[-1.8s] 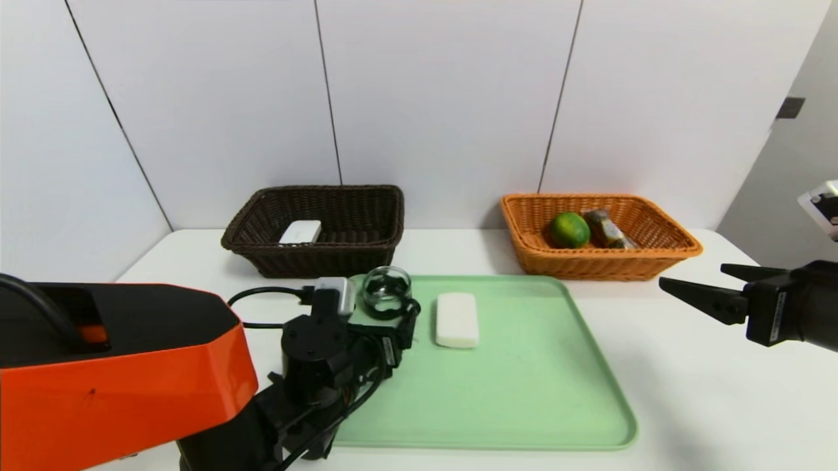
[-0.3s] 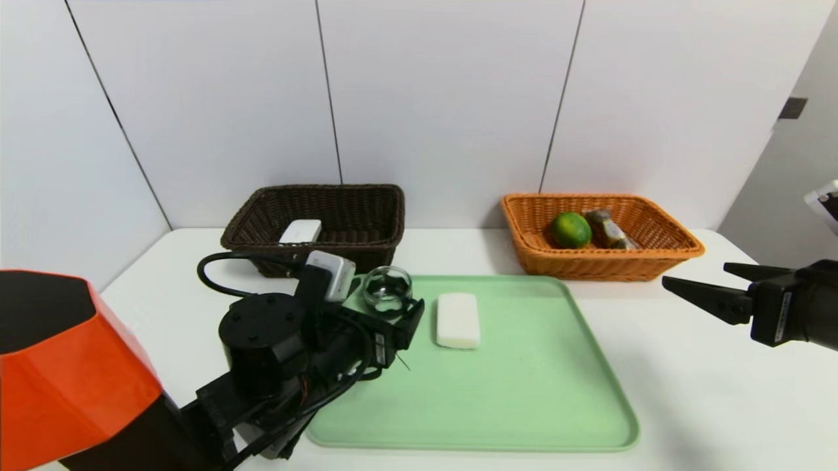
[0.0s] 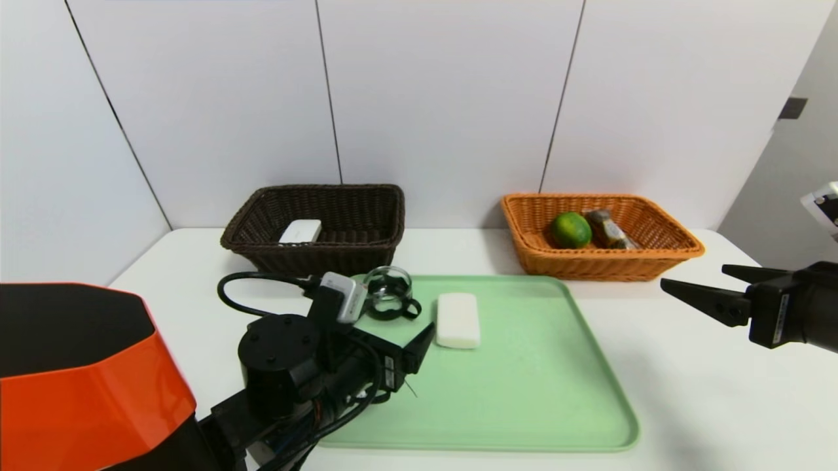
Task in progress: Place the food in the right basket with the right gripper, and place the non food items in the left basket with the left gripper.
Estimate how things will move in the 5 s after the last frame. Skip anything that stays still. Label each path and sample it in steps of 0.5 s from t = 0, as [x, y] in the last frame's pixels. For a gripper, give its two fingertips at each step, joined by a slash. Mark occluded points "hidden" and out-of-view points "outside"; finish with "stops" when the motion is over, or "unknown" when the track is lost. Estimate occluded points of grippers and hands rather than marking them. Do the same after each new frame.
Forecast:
white soap bar: [457, 319] [457, 319] [457, 319] hidden hidden hidden [457, 319] [457, 319] [457, 319] [457, 319] [451, 296]
robot's left gripper: [374, 305]/[432, 326] [385, 306]/[445, 331] [443, 270]/[464, 280] [499, 297]/[500, 298] [488, 311]/[525, 330] [464, 292]/[522, 313] [418, 285]/[476, 307] [418, 287]/[477, 306] [427, 292]/[490, 308] [428, 301]/[490, 317] [437, 312]/[480, 323]
robot's right gripper: [674, 287]/[735, 273] [674, 291]/[734, 277] [677, 296]/[738, 280] [676, 302]/[735, 286] [671, 310]/[729, 293] [669, 325]/[726, 307] [668, 329]/[725, 310] [666, 332]/[722, 313] [661, 336]/[716, 316] stops

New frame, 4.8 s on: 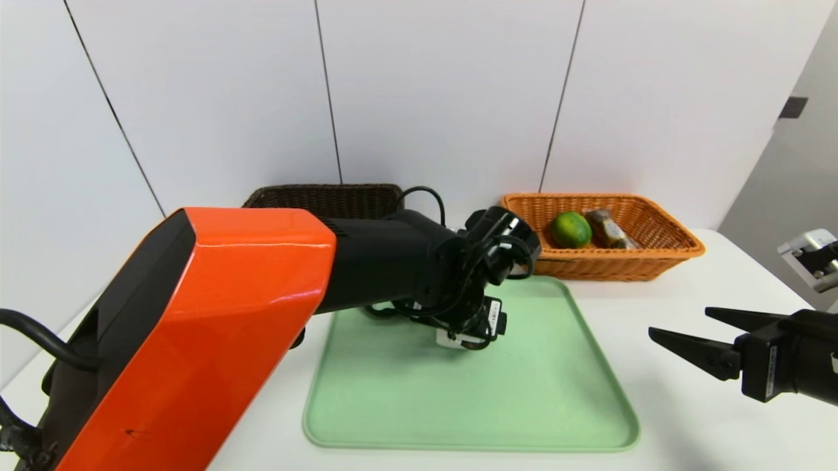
white soap bar: [457, 319] [442, 260] [428, 201] [404, 159] [354, 179] [346, 190] [344, 209] [340, 215] [339, 221] [338, 228] [337, 235]
robot's left gripper: [429, 308]/[489, 323] [441, 315]/[475, 323] [471, 253]/[511, 260] [385, 147]/[420, 152] [336, 175]/[367, 178] [334, 191]/[363, 194] [332, 207]/[360, 210] [329, 212]/[357, 215] [319, 195]/[359, 198] [303, 152]/[354, 150] [271, 126]/[331, 119]

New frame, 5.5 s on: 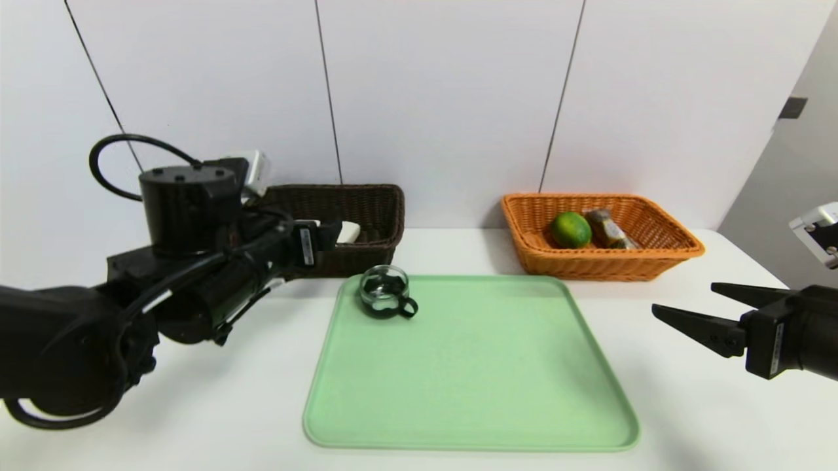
glass cup with black handle: [385, 292] [385, 292] [385, 292] [385, 292] [386, 291] [387, 290] [389, 289] [386, 290] [383, 287] [390, 264] [391, 235]
robot's left gripper: [272, 218]/[337, 216] [281, 283]/[342, 298] [319, 284]/[374, 300] [338, 292]/[388, 309] [348, 285]/[397, 301] [359, 279]/[406, 294] [364, 282]/[411, 298] [365, 281]/[411, 297] [370, 281]/[404, 293] [373, 282]/[407, 294] [382, 225]/[422, 239]

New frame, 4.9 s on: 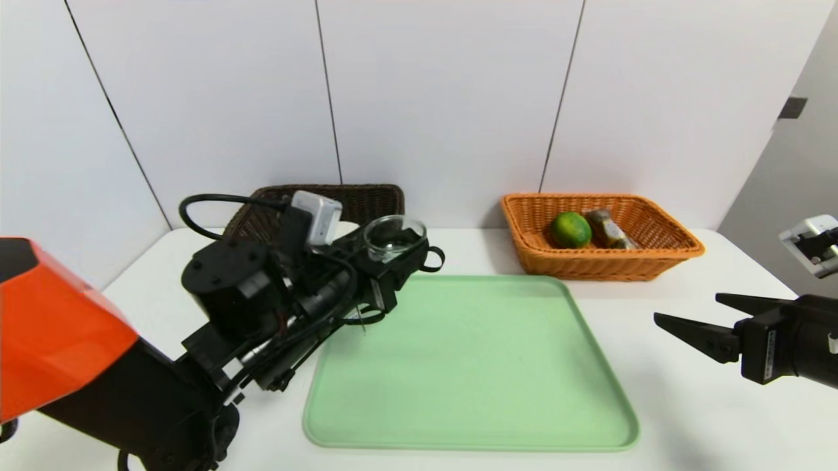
glass cup with black handle: [397, 245] [362, 199] [346, 205] [353, 205] [363, 220] [360, 233] stops
robot's left gripper: [384, 234]/[424, 248] [335, 162]/[375, 168] [323, 186]/[360, 188] [338, 188]/[373, 193] [351, 198]/[384, 203] [351, 200]/[386, 205] [365, 189]/[366, 189] [288, 149]/[289, 149] [139, 159]/[141, 159] outside outside
robot's right gripper: [666, 321]/[727, 302] [667, 323]/[728, 303] [672, 319]/[733, 299] [675, 316]/[737, 296] [674, 310]/[736, 291] [672, 310]/[734, 292] [673, 311]/[735, 292] [688, 288]/[755, 270] [742, 294]/[817, 272] [834, 371]/outside outside

